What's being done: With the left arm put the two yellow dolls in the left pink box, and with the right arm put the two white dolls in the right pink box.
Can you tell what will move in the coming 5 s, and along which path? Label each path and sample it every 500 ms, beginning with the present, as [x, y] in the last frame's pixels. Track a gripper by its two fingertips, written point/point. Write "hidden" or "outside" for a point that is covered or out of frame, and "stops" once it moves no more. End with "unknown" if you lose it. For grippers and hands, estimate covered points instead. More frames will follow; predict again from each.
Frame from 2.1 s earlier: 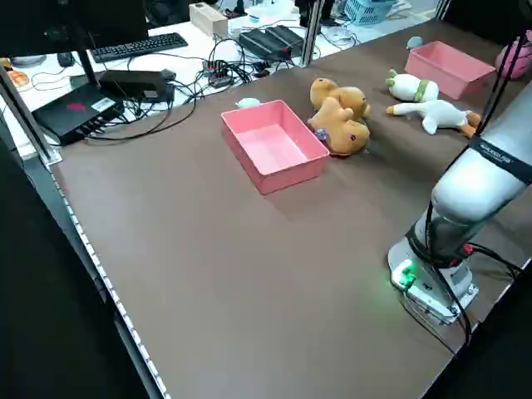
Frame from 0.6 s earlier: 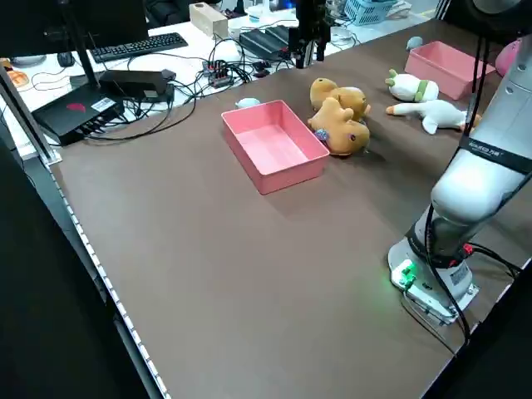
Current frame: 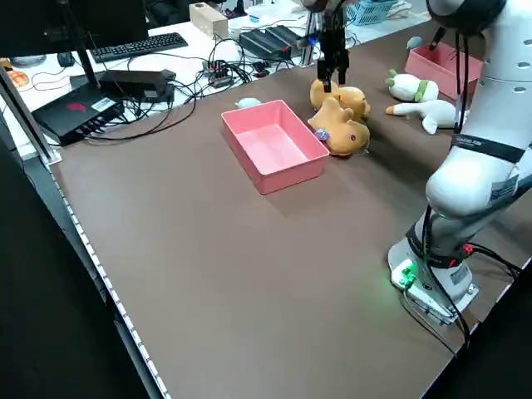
yellow plush doll with purple flower: [339, 129] [339, 130] [338, 127] [338, 119] [337, 110] [323, 114] [292, 132] [280, 142] [279, 146] stops
white and green plush doll: [412, 87] [412, 87] [416, 82] [424, 68] [433, 54] [439, 50] [444, 58] [446, 63] [447, 66] hidden hidden
left gripper: [327, 91]/[343, 83] [325, 108]/[339, 99] [324, 114]/[336, 105] [325, 104]/[334, 97] [326, 94]/[331, 88] [312, 97]/[315, 92] [282, 115]/[286, 111] [278, 112]/[285, 108] [291, 94]/[303, 91] [303, 89]/[315, 85] [314, 92]/[323, 87]
right gripper: [431, 50]/[442, 46] [422, 78]/[430, 70] [419, 87]/[424, 78] [425, 69]/[429, 61] [430, 50]/[435, 44] [435, 44]/[439, 39] [438, 52]/[443, 47] outside outside outside outside

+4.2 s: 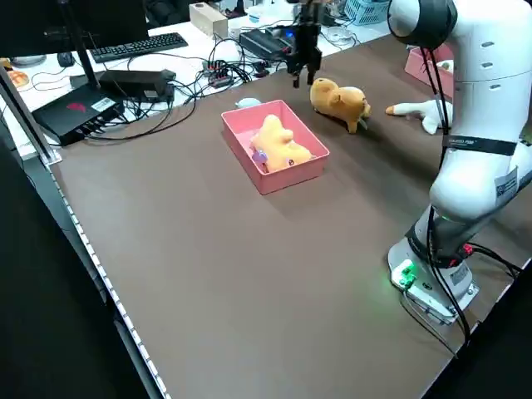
yellow plush animal doll: [340, 102] [340, 103] [340, 103] [340, 103] [339, 103] [339, 103] [338, 102] [332, 99] [319, 98] [285, 104] [280, 102]
white plush goose: [436, 116] [436, 116] [436, 116] [436, 116] hidden hidden hidden hidden [438, 46] [430, 51] [430, 52]
left gripper: [296, 87]/[310, 84] [307, 90]/[318, 86] [318, 93]/[327, 88] [327, 95]/[333, 90] [324, 94]/[329, 90] [322, 93]/[327, 89] [322, 91]/[327, 88] [318, 85]/[322, 82] [305, 81]/[309, 79] [271, 84]/[275, 81] [267, 84]/[271, 81]
right gripper: outside outside outside [442, 113]/[447, 105] outside outside outside outside [438, 39]/[444, 35] [430, 41]/[441, 36] outside

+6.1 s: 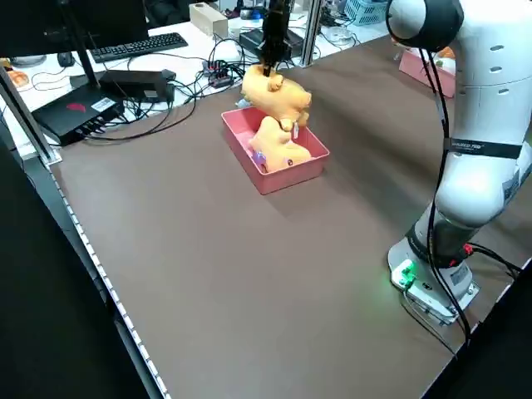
yellow plush animal doll: [276, 96] [272, 105] [271, 112] stops
left gripper: [266, 76]/[269, 74] [261, 90]/[265, 87] [258, 95]/[265, 91] [258, 87]/[272, 83] [261, 76]/[280, 71] [272, 54]/[293, 51] [282, 38]/[303, 35] [290, 32]/[311, 28] [298, 25]/[319, 20] [304, 25]/[326, 20] [310, 29]/[332, 23]

